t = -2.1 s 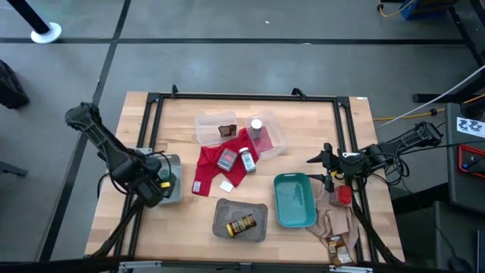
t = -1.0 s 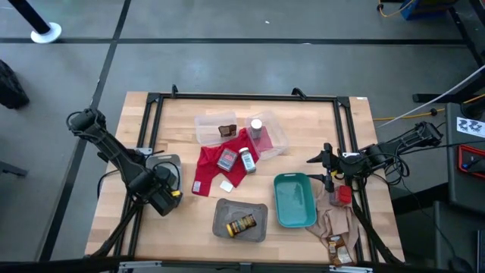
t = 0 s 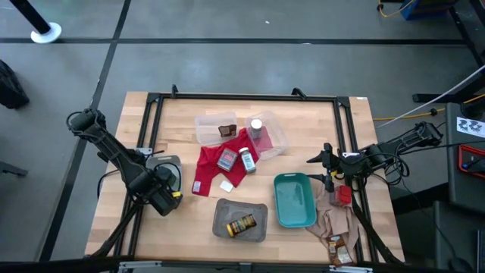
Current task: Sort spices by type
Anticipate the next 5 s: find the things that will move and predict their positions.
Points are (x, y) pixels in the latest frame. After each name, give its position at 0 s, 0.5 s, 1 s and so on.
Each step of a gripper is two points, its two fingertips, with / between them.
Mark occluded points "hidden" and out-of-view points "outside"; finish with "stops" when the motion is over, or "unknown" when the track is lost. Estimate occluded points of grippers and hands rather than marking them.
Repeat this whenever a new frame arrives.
robot's left gripper: (158, 194)/(169, 199) (157, 193)/(168, 198) (163, 185)/(172, 191) (172, 174)/(179, 181) (179, 158)/(186, 167) stops
robot's right gripper: (307, 176)/(307, 163) (306, 176)/(307, 163) (304, 173)/(304, 161) (295, 164)/(297, 152) (268, 160)/(276, 148) (251, 166)/(261, 158) (249, 168)/(260, 162) (246, 169)/(256, 163) stops

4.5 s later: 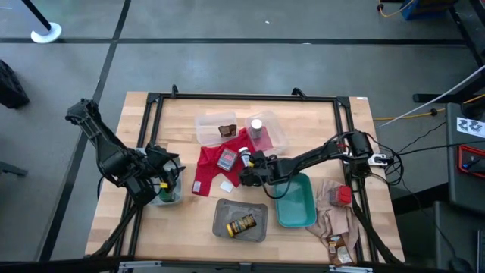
white-capped spice bottle with pale blue label: (247, 159) (247, 160) (247, 161) (244, 162) (235, 169) (230, 177) (229, 186) (228, 184) (224, 182) stops
robot's left gripper: (180, 156)/(186, 167) (180, 156)/(186, 167) (180, 156)/(186, 167) (187, 159)/(192, 171) (202, 164)/(206, 176) (215, 170)/(216, 184) (217, 174)/(217, 188) (216, 177)/(216, 191) (218, 174)/(218, 188) (223, 172)/(223, 186) (223, 175)/(223, 186)
robot's right gripper: (244, 168)/(255, 163) (246, 167)/(254, 163) (247, 170)/(255, 165) (247, 170)/(254, 164) (238, 177)/(242, 169) (236, 189)/(236, 178) (234, 192)/(234, 181) (234, 190)/(233, 179) (230, 189)/(229, 177) stops

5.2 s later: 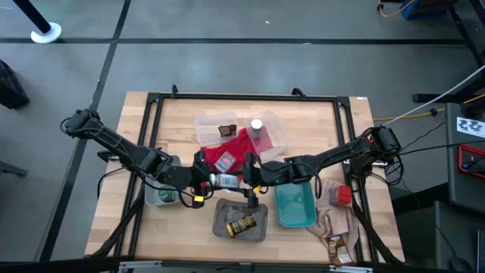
white-capped spice bottle with pale blue label: (223, 180) (236, 163) (250, 146) (259, 137) (259, 133) (260, 132) (261, 131) (261, 133) (261, 136) stops
robot's left gripper: (223, 175)/(223, 186) (228, 162)/(229, 172) (251, 143)/(253, 151) (259, 135)/(262, 143) (252, 132)/(257, 138) (252, 130)/(257, 136) (257, 130)/(261, 138) (258, 131)/(261, 139) (258, 138)/(261, 146) stops
robot's right gripper: (229, 189)/(229, 175) (251, 178)/(251, 164) (275, 164)/(275, 150) (291, 159)/(292, 145) (295, 157)/(296, 144) (295, 157)/(296, 144) (295, 157)/(296, 144) (295, 157)/(297, 144) (298, 157)/(300, 144) stops

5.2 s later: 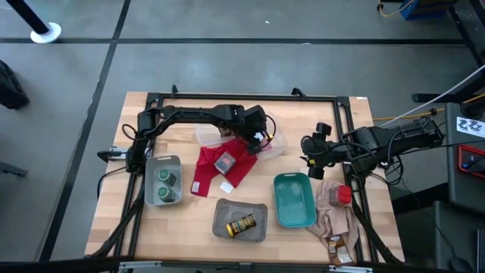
robot's left gripper: (256, 135)/(259, 144) (257, 135)/(260, 143) (258, 132)/(261, 140) (256, 134)/(259, 142) (250, 136)/(253, 144) (247, 133)/(251, 141) (238, 133)/(240, 143) (212, 136)/(214, 146) (205, 140)/(207, 149) stops
robot's right gripper: (301, 157)/(303, 144) (301, 157)/(303, 144) (301, 157)/(304, 144) (302, 157)/(305, 144) (302, 158)/(305, 146) (307, 162)/(310, 150) (317, 172)/(324, 163) (327, 170)/(337, 164) (336, 184)/(348, 181) (339, 193)/(351, 192) (337, 193)/(349, 192)

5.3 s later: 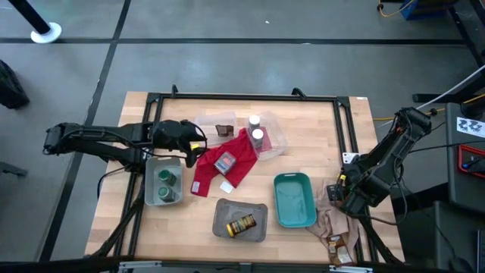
robot's left gripper: (207, 140)/(210, 149) (206, 141)/(208, 151) (196, 147)/(196, 157) (187, 146)/(187, 156) (187, 149)/(187, 158) (184, 153)/(184, 162) stops

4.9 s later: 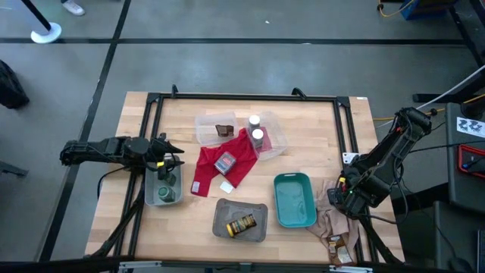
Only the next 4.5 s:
robot's right gripper: (341, 199)/(354, 198) (341, 198)/(354, 198) (335, 197)/(356, 197) (332, 195)/(349, 195) (330, 200)/(346, 200) (329, 201)/(345, 201) (327, 200)/(343, 199) (327, 200)/(342, 198) (326, 198)/(341, 196) (325, 196)/(339, 194)

